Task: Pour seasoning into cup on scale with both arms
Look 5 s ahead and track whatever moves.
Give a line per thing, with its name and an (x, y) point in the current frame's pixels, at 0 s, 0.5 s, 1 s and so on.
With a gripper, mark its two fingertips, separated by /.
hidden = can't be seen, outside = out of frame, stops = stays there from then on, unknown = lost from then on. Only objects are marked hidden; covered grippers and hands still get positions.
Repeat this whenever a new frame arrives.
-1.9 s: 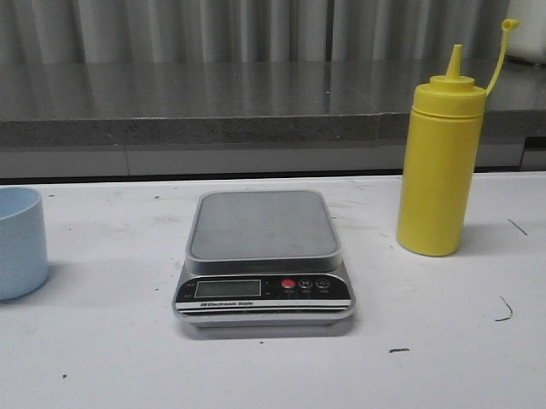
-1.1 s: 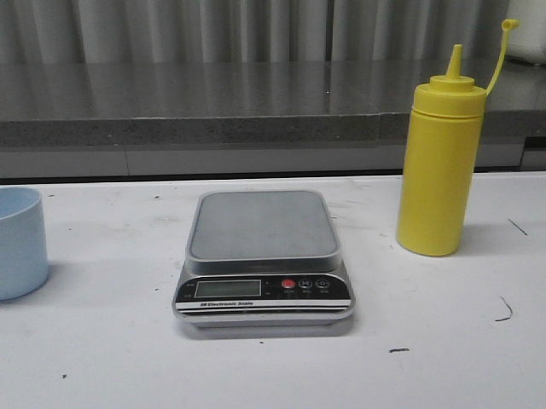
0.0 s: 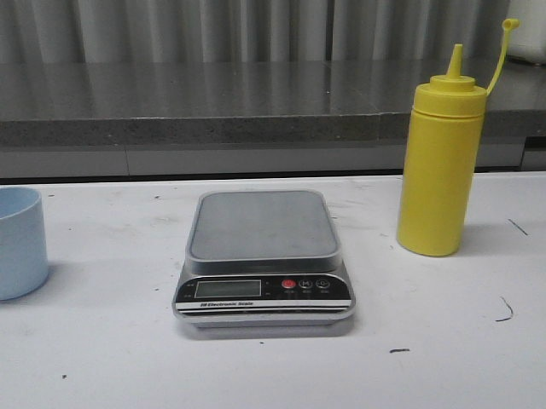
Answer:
light blue plastic cup: (5, 243) (5, 243) (5, 243) (5, 243) (5, 243) (5, 243) (3, 238) (19, 205) (161, 188) (259, 178) (264, 179)
robot's left gripper: outside outside outside outside outside outside/(54, 237) (26, 250)/(32, 251) (22, 200)/(24, 200) (189, 173)/(191, 173) (302, 185)/(304, 185) (297, 184)/(299, 185)

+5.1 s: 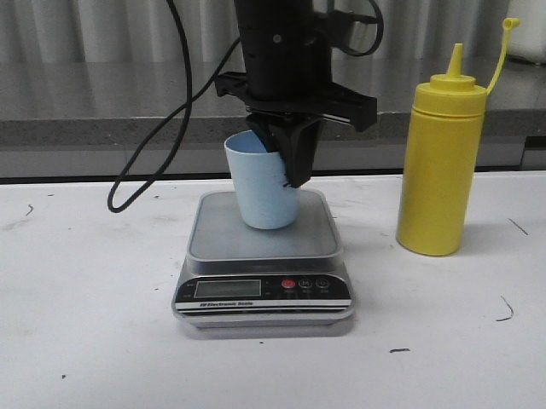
robot's left gripper: (297, 184)/(299, 184) (296, 183)/(299, 184) (277, 175)/(317, 191) (273, 119)/(317, 131) (149, 60)/(164, 63) outside outside stops
robot's right gripper: outside outside outside outside outside outside outside outside outside (490, 136)/outside (443, 200)/(503, 193)

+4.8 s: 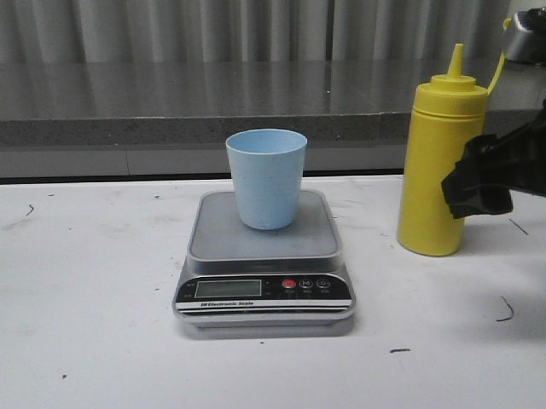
yellow squeeze bottle: (440, 162) (440, 162) (441, 161) (441, 160) (442, 159) (443, 137) (421, 116) (405, 93) (394, 67) (382, 41) (379, 40)
robot's right gripper: (457, 189)/(520, 181) (429, 211)/(487, 206) (414, 208)/(469, 203) (398, 198)/(451, 193) (396, 201)/(441, 197) (396, 184)/(442, 179) (407, 165)/(439, 127) (402, 130)/(417, 86) (398, 81)/(401, 31) (386, 68)/(384, 18) (369, 90)/(392, 48)

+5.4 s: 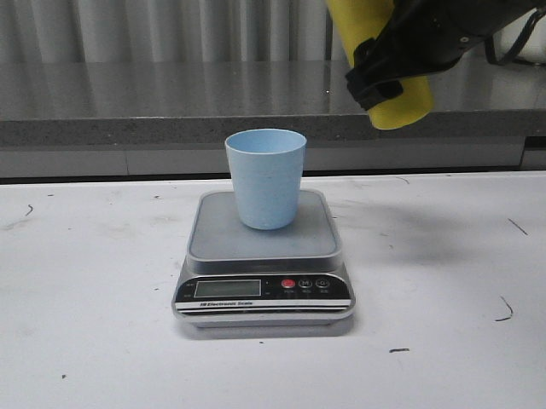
yellow squeeze bottle: (375, 39) (396, 66) (416, 93) (437, 120) (433, 155) (433, 164) (437, 168) stops
robot's right gripper: (358, 85)/(397, 62) (418, 120)/(469, 104) (426, 122)/(481, 109) (394, 167)/(442, 155) (388, 204)/(436, 194) (388, 204)/(436, 195) (388, 208)/(437, 199) (389, 205)/(442, 196) (437, 283)/(495, 271) (526, 152)/outside outside

